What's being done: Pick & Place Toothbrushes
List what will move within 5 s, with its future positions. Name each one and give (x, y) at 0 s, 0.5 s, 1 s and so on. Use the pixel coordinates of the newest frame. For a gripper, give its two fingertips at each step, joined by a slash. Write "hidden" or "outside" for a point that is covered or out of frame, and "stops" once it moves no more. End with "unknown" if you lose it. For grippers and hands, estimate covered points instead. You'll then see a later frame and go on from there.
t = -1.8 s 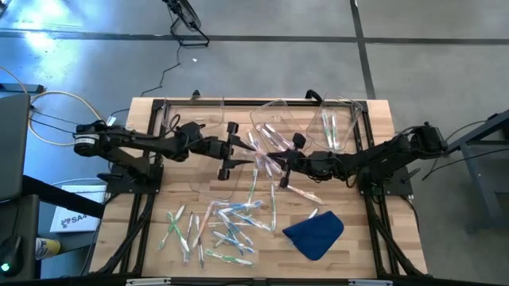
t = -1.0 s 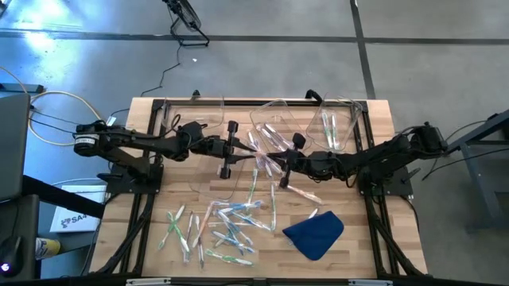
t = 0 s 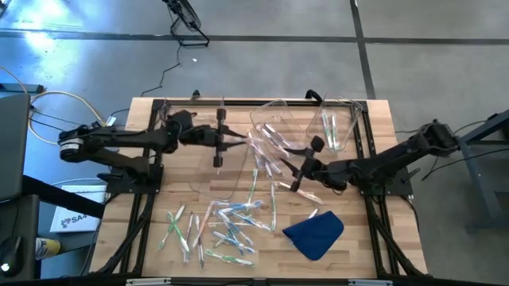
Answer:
wrapped pale pink toothbrush: (243, 141) (213, 114) (196, 113) (192, 118) stops
robot's left gripper: (247, 139)/(247, 142) (214, 109)/(215, 112) (194, 105)/(195, 107) (193, 109)/(194, 111) (193, 105)/(198, 112) (203, 108)/(203, 109) (208, 122)/(208, 122) (215, 143)/(215, 143) (215, 151)/(215, 151) stops
robot's right gripper: (280, 157)/(284, 150) (284, 156)/(287, 150) (282, 155)/(285, 148) (282, 155)/(286, 149) (282, 155)/(286, 149) (282, 155)/(286, 149) (282, 155)/(286, 149) (282, 156)/(286, 150) (291, 183)/(292, 179) (297, 186)/(299, 180) (299, 193)/(302, 184)

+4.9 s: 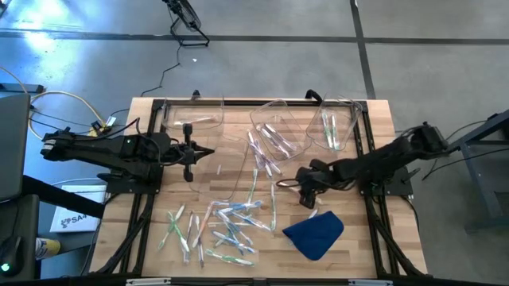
wrapped orange and white toothbrush: (301, 192) (300, 193) (298, 194) (295, 196) (293, 192) (289, 180) (284, 168) (275, 158) (272, 154) (269, 150) (268, 149)
robot's left gripper: (215, 151)/(215, 151) (214, 151)/(214, 151) (214, 151)/(214, 151) (214, 151)/(214, 151) (214, 151)/(214, 151) (215, 150)/(215, 150) (215, 134)/(215, 134) (227, 136)/(227, 136) (242, 133)/(242, 135) (250, 136)/(249, 146) (261, 137)/(260, 147)
robot's right gripper: (299, 191)/(302, 183) (297, 196)/(299, 189) (299, 194)/(300, 190) (297, 197)/(297, 196) (296, 192)/(296, 191) (292, 180)/(292, 180) (281, 167)/(281, 167) (276, 157)/(276, 156) (273, 154)/(273, 154) (272, 149)/(272, 149) (271, 151)/(271, 150)

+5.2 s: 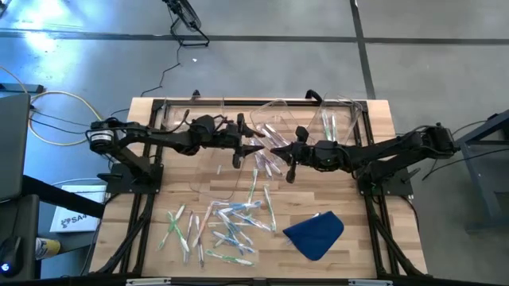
wrapped orange and white toothbrush: (268, 149) (268, 149) (269, 149) (269, 149) (266, 144) (248, 126) (215, 114) (192, 107) (188, 108) (192, 109) (196, 110)
robot's left gripper: (265, 137)/(265, 148) (267, 140)/(266, 149) (267, 143)/(266, 145) (267, 144)/(266, 145) (266, 143)/(266, 144) (246, 120)/(246, 121) (208, 101)/(208, 102) (194, 99)/(194, 100) (190, 100)/(190, 100) (195, 104)/(195, 105) (196, 106)/(196, 107)
robot's right gripper: (271, 151)/(271, 151) (272, 151)/(272, 151) (272, 151)/(272, 151) (272, 151)/(272, 151) (273, 159)/(275, 150) (280, 165)/(282, 157) stops

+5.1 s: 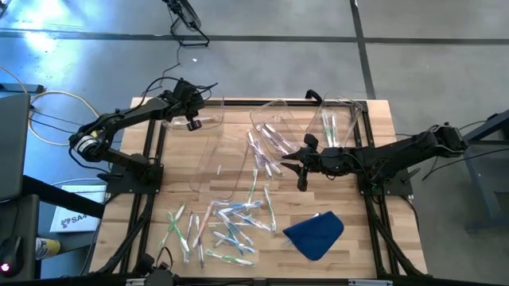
robot's left gripper: (196, 106)/(197, 108) (200, 105)/(202, 109) (203, 106)/(203, 106) (210, 122)/(210, 122) (217, 142)/(217, 142) (219, 160)/(219, 160) (226, 165)/(226, 165) (226, 168)/(226, 168) (225, 169)/(225, 169) (224, 169)/(224, 169) (224, 179)/(224, 179)
robot's right gripper: (281, 163)/(282, 158) (281, 163)/(282, 158) (281, 163)/(282, 158) (281, 163)/(282, 158) (281, 163)/(282, 158) (281, 163)/(282, 158) (281, 164)/(282, 159) (280, 165)/(281, 160) (279, 171)/(279, 167) (274, 182)/(274, 182) (262, 194)/(262, 194)

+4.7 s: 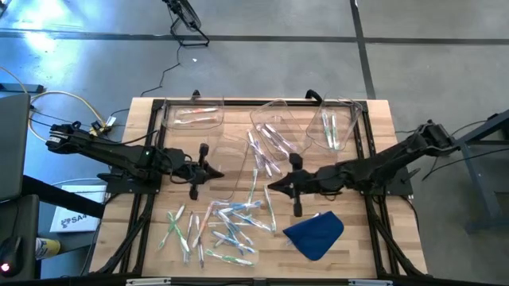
robot's right gripper: (268, 187)/(268, 186) (261, 201)/(261, 201) (260, 198)/(260, 198) (262, 198)/(262, 198) (262, 202)/(262, 196) (259, 204)/(260, 197) (259, 207)/(259, 201) (258, 206)/(258, 200) (254, 204)/(254, 202) (255, 206)/(255, 206) (255, 209)/(255, 208)

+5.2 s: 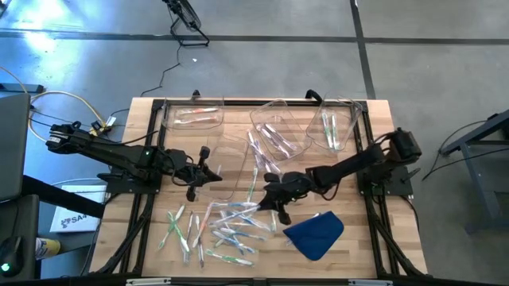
wrapped blue toothbrush: (235, 215) (239, 203) (243, 197) (243, 187) (244, 177) (244, 168) stops
robot's left gripper: (222, 179)/(222, 179) (223, 179)/(223, 179) (226, 163)/(225, 164) (230, 153)/(229, 161) (228, 152)/(227, 161) (234, 159)/(233, 168) (239, 162)/(239, 171) (238, 168)/(237, 177) (237, 172)/(235, 181) (237, 173)/(237, 176) (237, 174)/(237, 175)
robot's right gripper: (258, 209)/(258, 209) (262, 198)/(261, 198) (266, 191)/(266, 190) (268, 184)/(268, 183) (274, 169)/(274, 168) (270, 167)/(270, 166) stops

